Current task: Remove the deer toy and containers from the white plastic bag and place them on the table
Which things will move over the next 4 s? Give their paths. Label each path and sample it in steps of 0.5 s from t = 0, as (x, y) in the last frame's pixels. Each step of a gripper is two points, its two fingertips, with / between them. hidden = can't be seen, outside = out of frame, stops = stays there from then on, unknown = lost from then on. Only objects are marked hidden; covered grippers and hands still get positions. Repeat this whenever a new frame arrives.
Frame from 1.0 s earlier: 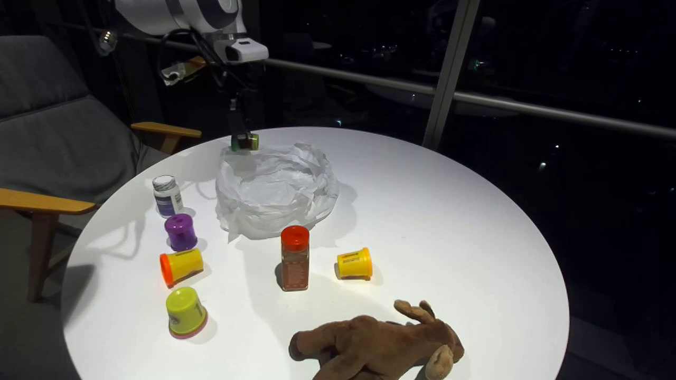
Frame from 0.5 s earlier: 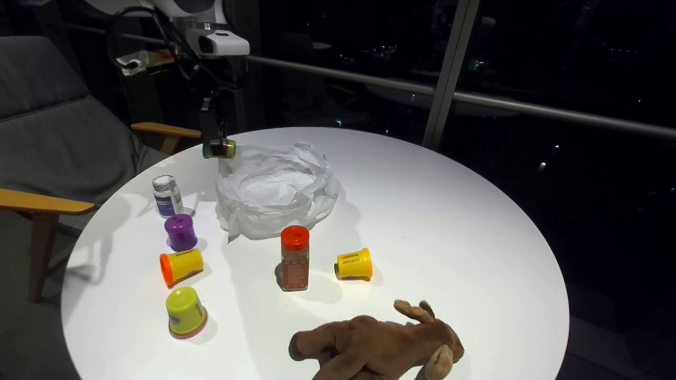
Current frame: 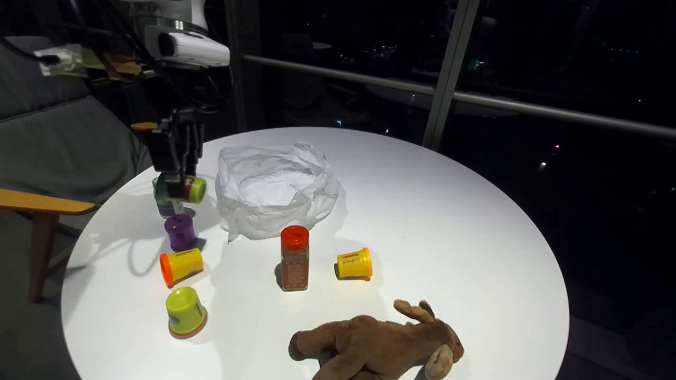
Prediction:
green Play-Doh tub with teal lid: (180, 189) (140, 300) (214, 292) (248, 283) (246, 295) (242, 302) stops
gripper: (180, 196)/(190, 188) (132, 310)/(151, 291) (221, 308)/(229, 285) (253, 291)/(255, 270) (263, 296)/(265, 261) (220, 256)/(223, 220) (117, 193)/(115, 169) (136, 76)/(112, 79) outside

